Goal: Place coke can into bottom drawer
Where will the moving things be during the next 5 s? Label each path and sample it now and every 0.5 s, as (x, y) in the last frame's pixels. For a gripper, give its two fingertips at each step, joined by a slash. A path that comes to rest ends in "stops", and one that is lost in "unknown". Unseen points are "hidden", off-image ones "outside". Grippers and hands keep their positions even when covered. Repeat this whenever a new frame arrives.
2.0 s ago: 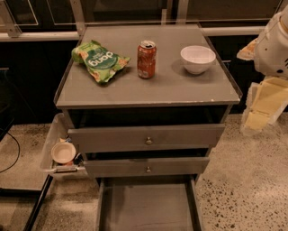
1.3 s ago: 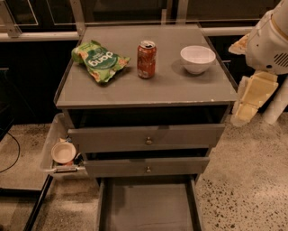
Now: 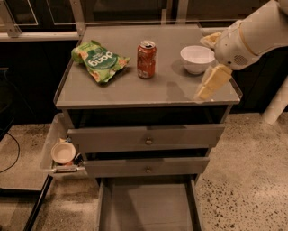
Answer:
robot gripper with yellow fingers: (197, 99)/(201, 41) (183, 94)/(191, 40) (177, 92)/(187, 40) (164, 88)/(180, 41) (155, 81)/(173, 41) (147, 74)/(165, 39) (142, 69)/(160, 37) (139, 67)/(155, 36) (138, 59)/(148, 41) stops

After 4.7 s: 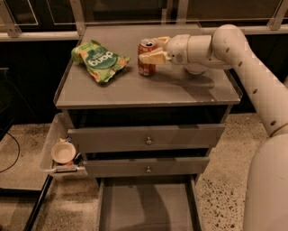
red coke can: (147, 57) (148, 60) (149, 64) (152, 70) (157, 84) (169, 102) (186, 113) (195, 118) (190, 118) (174, 139) (171, 157)
robot gripper with yellow fingers: (140, 57)/(148, 41) (141, 60)/(149, 44) (142, 66)/(151, 48) (145, 73)/(154, 52) (153, 91)/(162, 68) (165, 112)/(175, 88) (180, 124)/(191, 98) (188, 130)/(199, 103) (184, 130)/(194, 103) (169, 151)/(176, 125) (167, 168)/(170, 143)

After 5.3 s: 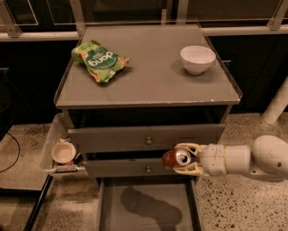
red coke can: (176, 159) (171, 163) (158, 177) (158, 190) (164, 197) (169, 199) (167, 200) (166, 201) stops
robot gripper with yellow fingers: (174, 169)/(176, 146) (169, 173)/(171, 151) (158, 186)/(158, 165) (157, 198)/(156, 178) (162, 205)/(161, 185) (167, 207)/(166, 187) (165, 208)/(165, 188) (163, 208)/(164, 190) (162, 208)/(164, 191) stops

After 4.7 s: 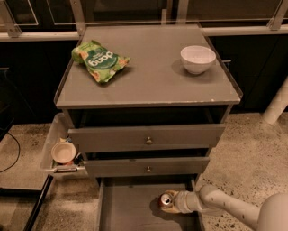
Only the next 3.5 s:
robot gripper with yellow fingers: (162, 209)/(165, 192) (161, 209)/(164, 192) (159, 208)/(163, 192) (159, 208)/(162, 192) (159, 211)/(162, 192) (159, 215)/(163, 191) (162, 223)/(167, 185) (170, 224)/(174, 185)

